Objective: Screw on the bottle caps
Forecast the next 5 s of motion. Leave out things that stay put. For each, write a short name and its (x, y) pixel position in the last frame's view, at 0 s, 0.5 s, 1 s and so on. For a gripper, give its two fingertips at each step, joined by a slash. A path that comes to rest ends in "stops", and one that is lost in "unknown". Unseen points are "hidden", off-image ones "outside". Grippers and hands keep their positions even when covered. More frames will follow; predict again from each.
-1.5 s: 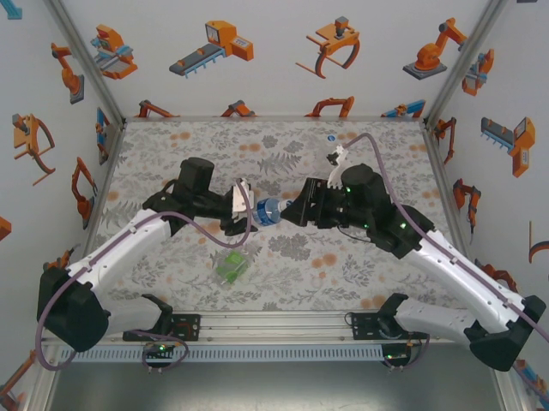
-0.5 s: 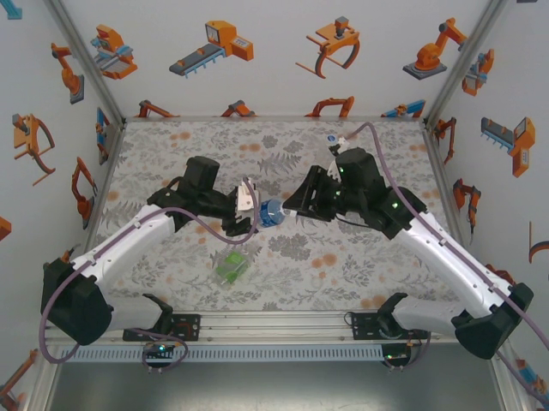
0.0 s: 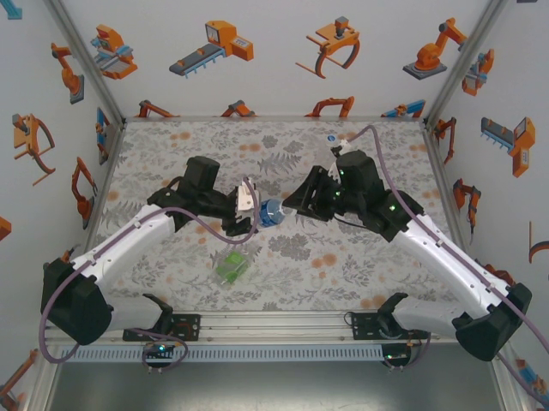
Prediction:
clear bottle with blue label: (269, 214) (268, 212) (267, 211) (267, 211) (269, 214) (271, 224) (272, 230) stops
white and blue bottle cap: (287, 208) (286, 206) (285, 204) (284, 203) (285, 204) (289, 215) (291, 222) stops
robot's left gripper: (266, 207)/(265, 226) (266, 204)/(266, 223) (266, 204)/(266, 223) (267, 204)/(267, 222) (268, 207)/(268, 225) (269, 221)/(269, 236) (270, 227)/(268, 242) (271, 227)/(269, 242) (275, 226)/(271, 242) stops
robot's right gripper: (292, 188)/(302, 194) (292, 184)/(300, 190) (291, 185)/(298, 190) (292, 185)/(299, 189) (292, 184)/(299, 188) (293, 202)/(300, 206) (296, 203)/(303, 206) (296, 200)/(303, 203) (297, 197)/(306, 190) (291, 226)/(293, 207) (287, 228)/(287, 214)

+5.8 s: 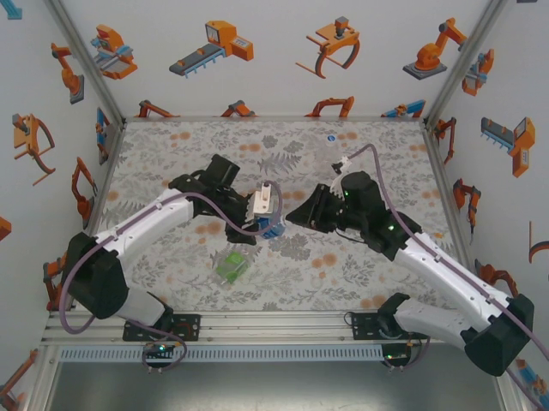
robot's right gripper: (295, 203)/(300, 206) (293, 195)/(303, 202) (290, 205)/(300, 192) (289, 224)/(291, 206) (286, 220)/(288, 204) (284, 219)/(286, 205) (282, 218)/(285, 207) (285, 208)/(293, 210) (286, 202)/(296, 210) (293, 193)/(309, 184) (292, 220)/(296, 199)

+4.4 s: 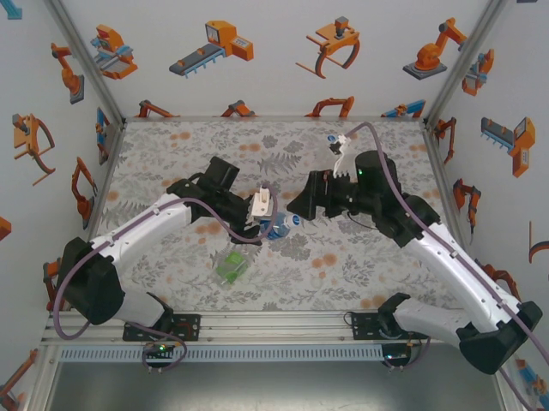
robot's right gripper: (292, 189)/(312, 186) (291, 217)/(296, 198) (289, 223)/(290, 203) (288, 219)/(288, 211) (287, 206)/(289, 205) (291, 202)/(295, 206) (288, 195)/(302, 190) (288, 217)/(291, 196) (287, 219)/(288, 208) (288, 203)/(294, 201) (292, 199)/(298, 204)

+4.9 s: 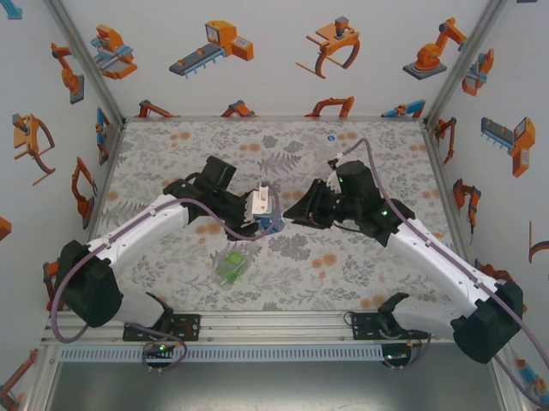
clear bottle with blue label: (269, 223) (274, 223) (279, 223) (281, 224) (282, 225) (280, 227) (279, 224) (279, 221) (276, 226) (270, 237) (258, 237)
white and blue bottle cap: (288, 217) (293, 216) (298, 216) (300, 215) (301, 216) (299, 218) (296, 215) (294, 211) (292, 218) (285, 228) (270, 225)
robot's left gripper: (268, 217)/(266, 234) (272, 219)/(269, 237) (276, 222)/(273, 239) (280, 218)/(278, 235) (279, 220)/(277, 237) (278, 223)/(275, 240) (278, 221)/(276, 238) (275, 215)/(277, 233) (275, 216)/(276, 234) (265, 236)/(266, 253) (254, 234)/(259, 250)
robot's right gripper: (292, 200)/(298, 205) (292, 192)/(302, 190) (293, 219)/(299, 203) (296, 220)/(301, 202) (291, 218)/(293, 203) (291, 221)/(292, 207) (290, 214)/(293, 203) (296, 195)/(303, 199) (300, 190)/(309, 190) (290, 210)/(296, 201) (288, 213)/(294, 205)

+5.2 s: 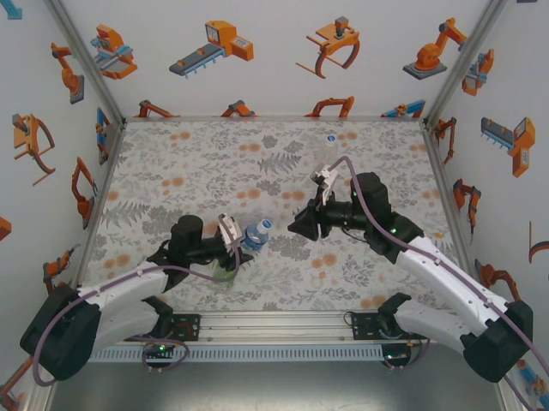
clear bottle with blue label: (255, 237) (258, 235) (268, 248) (268, 253) (268, 253) (267, 250) (267, 245) (270, 244) (273, 244) (275, 242) (274, 238)
white and blue bottle cap: (265, 225) (268, 223) (283, 237) (283, 242) (283, 242) (283, 240) (283, 235) (285, 235) (288, 235) (290, 234) (288, 229)
robot's left gripper: (251, 234)/(256, 250) (257, 231)/(260, 248) (267, 244)/(268, 261) (267, 249)/(267, 266) (267, 249)/(267, 266) (266, 245)/(267, 261) (265, 237)/(267, 253) (272, 232)/(272, 249) (273, 237)/(271, 254) (272, 239)/(270, 257) (269, 235)/(269, 252)
robot's right gripper: (288, 213)/(294, 205) (283, 212)/(288, 202) (278, 235)/(278, 221) (277, 240)/(276, 226) (276, 242)/(275, 231) (276, 225)/(282, 221) (285, 212)/(292, 216) (286, 220)/(294, 209) (284, 239)/(284, 221) (282, 237)/(282, 225) (282, 216)/(289, 216)

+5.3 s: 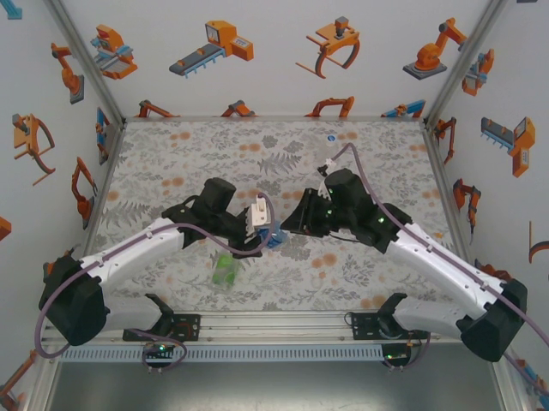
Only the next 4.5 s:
clear bottle with blue label: (273, 235) (280, 229) (282, 234) (282, 235) (290, 217) (297, 199) (302, 179) (299, 157) stops
white and blue bottle cap: (287, 227) (292, 218) (290, 219) (289, 219) (296, 202) (303, 185) (307, 166) (301, 146) stops
robot's left gripper: (270, 231)/(271, 248) (282, 226)/(281, 244) (286, 231)/(279, 250) (286, 233)/(278, 252) (287, 212)/(288, 230) (265, 192)/(275, 219) (242, 194)/(260, 206) (229, 198)/(250, 206) (230, 201)/(251, 208) (217, 212)/(240, 214)
robot's right gripper: (287, 210)/(295, 214) (293, 193)/(302, 182) (287, 215)/(289, 193) (284, 214)/(285, 201) (291, 183)/(297, 176) (290, 179)/(298, 173) (298, 154)/(306, 149) (297, 131)/(305, 127) (298, 135)/(305, 130) (297, 138)/(311, 130)

